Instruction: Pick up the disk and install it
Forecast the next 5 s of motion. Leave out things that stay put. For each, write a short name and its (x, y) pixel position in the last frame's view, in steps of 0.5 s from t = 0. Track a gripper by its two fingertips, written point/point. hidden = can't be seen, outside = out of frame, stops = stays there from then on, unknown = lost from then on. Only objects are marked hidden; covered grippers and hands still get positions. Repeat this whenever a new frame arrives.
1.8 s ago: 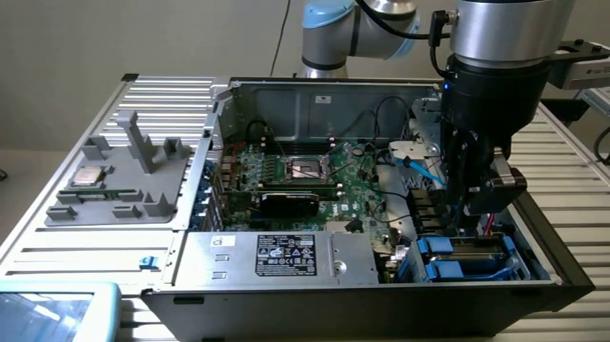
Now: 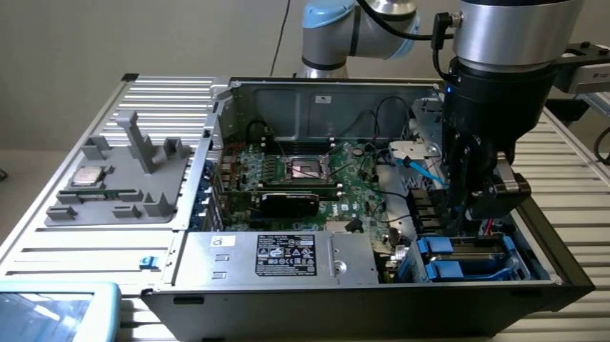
blue SATA cable connector: (460, 229) (460, 229) (459, 229) (457, 229) (456, 228) (455, 228) (453, 227) (451, 225) stops
gripper: (466, 228)/(456, 206) (465, 226)/(455, 205) (466, 228)/(456, 206) (466, 228)/(456, 207) (465, 227)/(455, 206) (465, 227)/(455, 205) (463, 223)/(456, 208) (461, 221)/(455, 206) (458, 214)/(456, 209) stops

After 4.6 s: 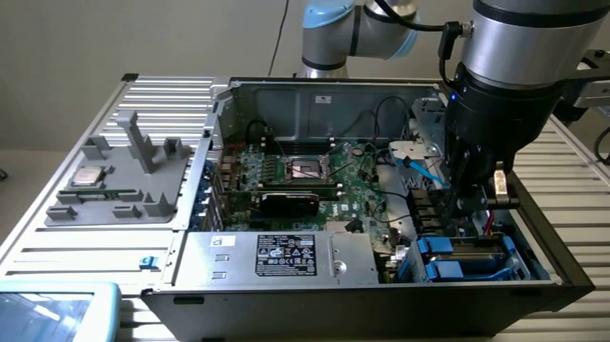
gripper: (457, 212)/(455, 207) (457, 212)/(455, 207) (457, 212)/(455, 207) (456, 212)/(455, 208) (454, 215)/(452, 211) (458, 219)/(456, 214) (464, 221)/(462, 216) (469, 223)/(467, 219) stops

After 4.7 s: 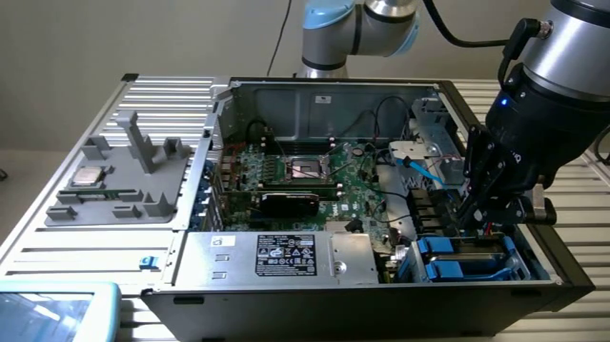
blue SATA cable connector: (457, 225) (461, 227) (466, 229) (465, 230) (465, 232) (464, 234) stops
gripper: (469, 224)/(467, 219) (470, 224)/(468, 219) (480, 225)/(478, 220) (478, 227)/(476, 222) (475, 232)/(473, 227) (473, 233)/(472, 228) (473, 235)/(471, 230) stops

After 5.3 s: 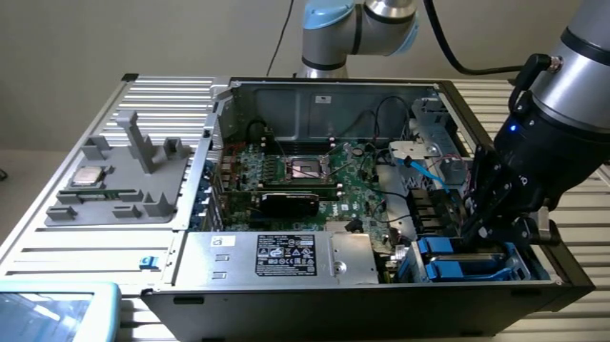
gripper: (474, 240)/(472, 235) (473, 241)/(471, 236) (473, 242)/(471, 237) (473, 242)/(471, 237) (473, 242)/(471, 237) (473, 242)/(471, 237) (479, 243)/(472, 227) (493, 240)/(478, 206) (507, 235)/(484, 188) (517, 235)/(487, 176) (528, 225)/(495, 165)

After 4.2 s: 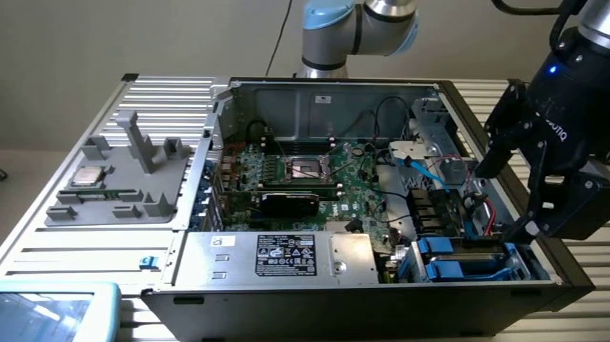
gripper: (512, 236)/(486, 181) (521, 231)/(490, 172) (533, 221)/(498, 161) (534, 219)/(499, 160) (534, 219)/(499, 159) (534, 219)/(499, 159) (528, 216)/(500, 166) (522, 211)/(502, 175) (515, 203)/(505, 185) (511, 195)/(509, 192) (510, 194)/(510, 194)

